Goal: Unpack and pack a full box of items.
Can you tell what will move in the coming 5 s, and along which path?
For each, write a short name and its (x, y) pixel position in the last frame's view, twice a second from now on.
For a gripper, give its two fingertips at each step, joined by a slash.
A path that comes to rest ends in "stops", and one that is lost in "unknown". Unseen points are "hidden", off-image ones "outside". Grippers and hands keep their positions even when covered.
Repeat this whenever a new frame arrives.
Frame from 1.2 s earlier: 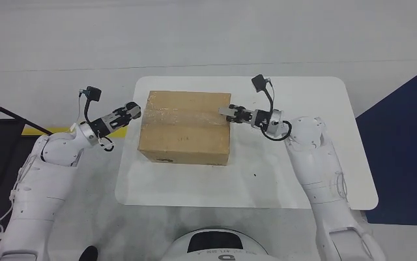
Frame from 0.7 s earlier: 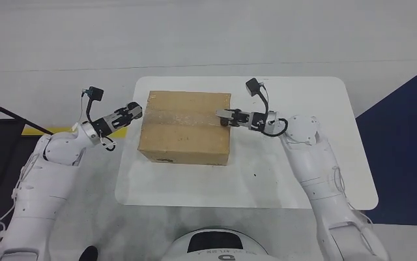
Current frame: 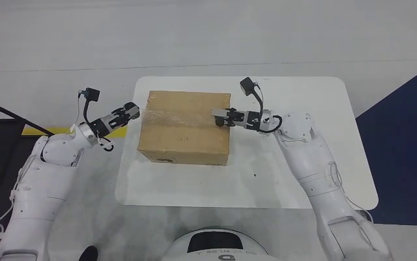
robot's left gripper: (139, 106)/(139, 106) (139, 108)/(139, 108) (141, 111)/(141, 112) (140, 112)/(146, 112) (135, 115)/(148, 117) (125, 113)/(142, 115) stops
robot's right gripper: (210, 112)/(218, 117) (209, 113)/(218, 119) (210, 113)/(219, 119) (209, 113)/(218, 119) (200, 116)/(210, 122) (196, 115)/(208, 121) (185, 119)/(199, 124) (172, 115)/(189, 122) (168, 115)/(184, 121) (157, 107)/(175, 121) (143, 104)/(162, 121)

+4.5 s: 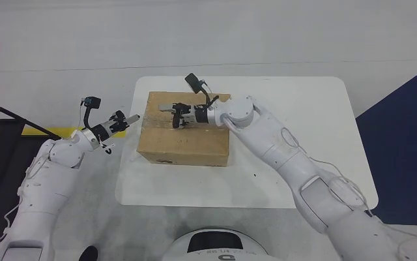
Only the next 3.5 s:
robot's left gripper: (123, 115)/(138, 116) (123, 115)/(138, 116) (122, 117)/(140, 119) (127, 118)/(145, 121) (130, 117)/(148, 121) (130, 115)/(149, 119) (105, 106)/(122, 106) (103, 104)/(120, 104)
robot's right gripper: (157, 107)/(175, 121) (143, 104)/(162, 121) (131, 104)/(152, 121) (126, 102)/(147, 121) (126, 93)/(143, 111) (180, 72)/(175, 82) (257, 94)/(242, 91) (274, 104)/(258, 101)

